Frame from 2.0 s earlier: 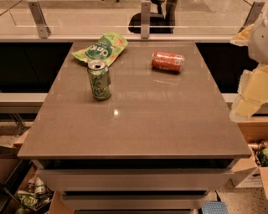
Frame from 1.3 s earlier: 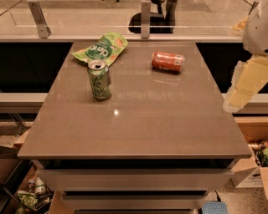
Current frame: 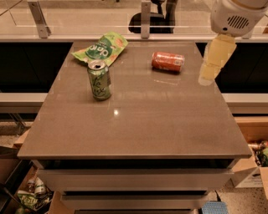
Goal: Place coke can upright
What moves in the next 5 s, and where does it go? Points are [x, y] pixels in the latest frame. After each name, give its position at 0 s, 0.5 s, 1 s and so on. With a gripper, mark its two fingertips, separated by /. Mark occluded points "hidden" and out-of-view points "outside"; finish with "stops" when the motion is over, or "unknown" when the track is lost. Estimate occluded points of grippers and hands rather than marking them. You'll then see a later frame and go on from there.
robot gripper: [204, 83]/[210, 26] [198, 74]/[204, 25] [194, 71]/[200, 26] [188, 69]/[195, 27] [183, 67]/[189, 28] [177, 67]/[183, 32] [171, 69]/[177, 36] [169, 71]/[175, 39] [166, 72]/[171, 42] [164, 75]/[169, 45] [164, 76]/[169, 48]

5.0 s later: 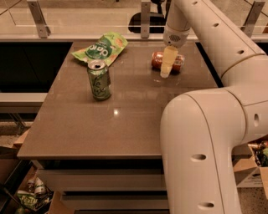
red coke can: [168, 62] [168, 62] [168, 62] [167, 62] [167, 62] [167, 61] [168, 59] [172, 55] [175, 49] [177, 41] [177, 38]
robot gripper: [164, 76]/[169, 48] [164, 74]/[168, 50] [164, 73]/[167, 53] [164, 71]/[167, 55] [163, 71]/[167, 55] [164, 70]/[167, 55] [165, 69]/[168, 53] [168, 66]/[171, 49] [171, 59]/[174, 43] [172, 52]/[175, 36] [171, 48]/[174, 33]

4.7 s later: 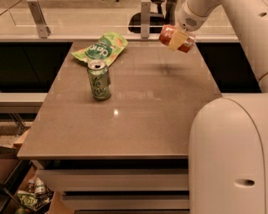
red coke can: [177, 38] [176, 37] [176, 37] [175, 38] [175, 38] [177, 38] [180, 37] [181, 37] [180, 37] [180, 35] [181, 34]
robot gripper: [172, 49]/[175, 34] [171, 47]/[173, 33] [169, 46]/[172, 33] [168, 46]/[170, 33] [167, 46]/[170, 33] [168, 46]/[171, 33] [171, 44]/[173, 31] [172, 44]/[174, 31] [170, 44]/[173, 31] [171, 42]/[173, 28] [172, 40]/[174, 28]

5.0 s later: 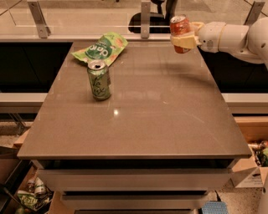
red coke can: [181, 34] [182, 37] [181, 39] [180, 40] [179, 42] [178, 44] [175, 46] [173, 48] [173, 49] stops
robot gripper: [172, 40]/[174, 28] [172, 42]/[174, 29] [172, 43]/[174, 31] [171, 45]/[173, 33] [170, 46]/[172, 35] [169, 48]/[171, 37] [167, 49]/[169, 38] [165, 51]/[168, 41] [164, 52]/[167, 41] [163, 52]/[165, 41] [161, 56]/[166, 39]

